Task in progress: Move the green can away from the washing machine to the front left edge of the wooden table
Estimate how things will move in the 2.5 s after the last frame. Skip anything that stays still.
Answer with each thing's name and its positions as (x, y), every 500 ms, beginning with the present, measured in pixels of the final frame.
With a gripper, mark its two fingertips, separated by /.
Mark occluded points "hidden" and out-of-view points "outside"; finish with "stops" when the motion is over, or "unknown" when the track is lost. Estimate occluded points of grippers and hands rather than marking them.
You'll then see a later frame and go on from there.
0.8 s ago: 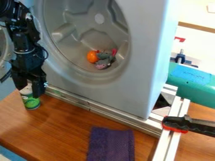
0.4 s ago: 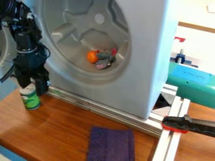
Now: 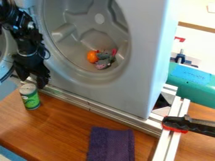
green can: (30, 97) (30, 96) (29, 96) (22, 109) (16, 122) (14, 127)
black robot gripper: (24, 80)/(40, 89) (27, 85)/(43, 91) (27, 87)/(43, 93) (19, 102)/(37, 109) (10, 118)/(29, 125) (15, 106)/(35, 110)

